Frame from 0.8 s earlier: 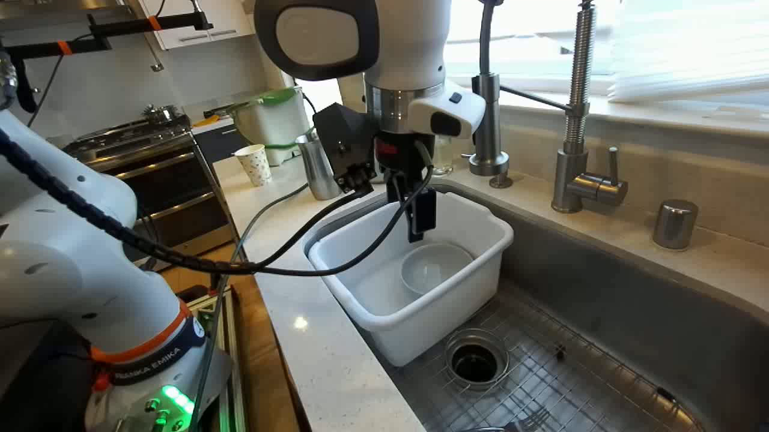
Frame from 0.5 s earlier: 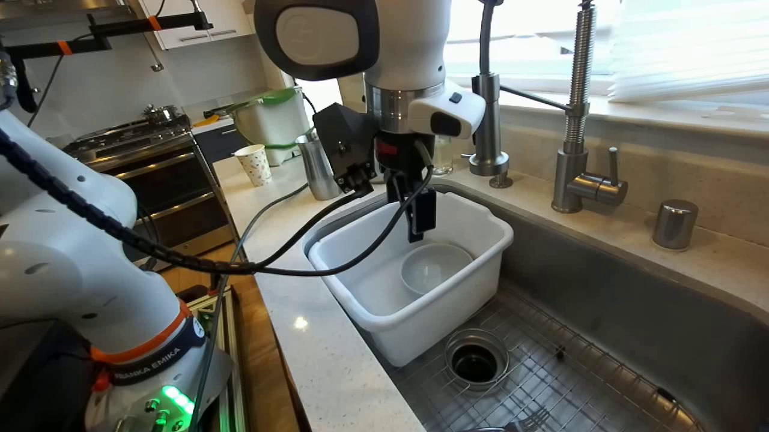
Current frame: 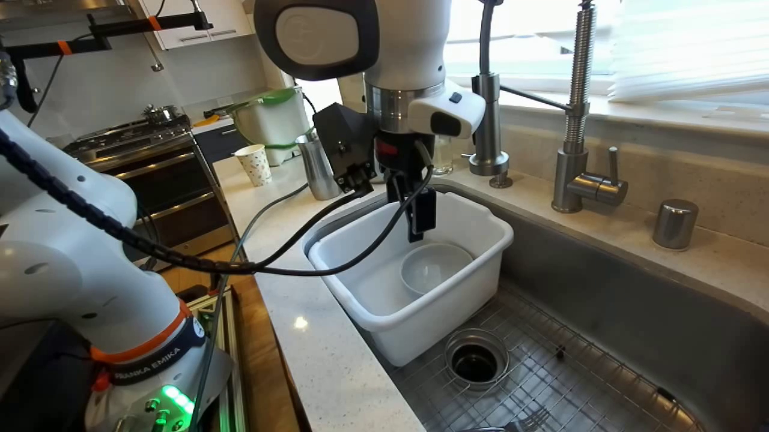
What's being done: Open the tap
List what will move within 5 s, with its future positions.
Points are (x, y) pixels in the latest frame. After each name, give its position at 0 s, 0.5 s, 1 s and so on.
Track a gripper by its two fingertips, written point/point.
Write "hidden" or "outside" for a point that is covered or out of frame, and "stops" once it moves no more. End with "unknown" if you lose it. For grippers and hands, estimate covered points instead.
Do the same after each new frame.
gripper: (414, 239)/(393, 204) (448, 226)/(418, 196) (434, 260)/(402, 229) (483, 263)/(434, 230) (571, 245)/(500, 211) (627, 208)/(551, 178) (645, 206)/(574, 174) (646, 188)/(575, 161) (670, 170)/(596, 147) (672, 174)/(605, 148) (675, 175)/(610, 149)

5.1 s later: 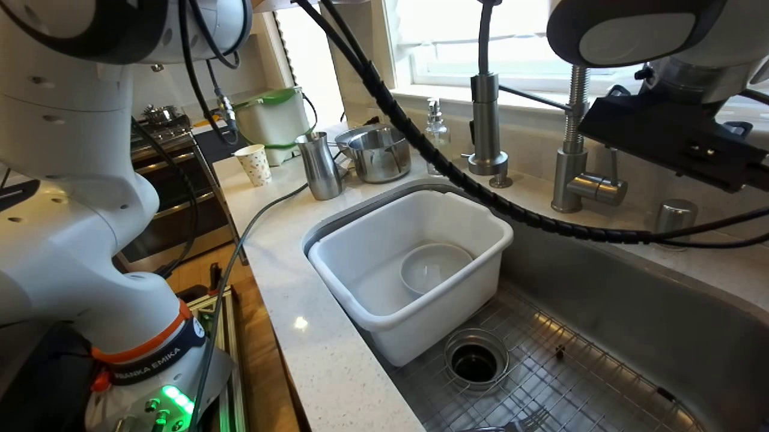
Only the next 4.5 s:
gripper: (677, 173)/(611, 148) (685, 170)/(617, 147) (676, 171)/(611, 147) (677, 178)/(612, 153) (690, 180)/(621, 157) (694, 185)/(622, 161) (697, 186)/(614, 156) (621, 146)/(544, 110) (608, 121)/(514, 89) (592, 122)/(493, 87)

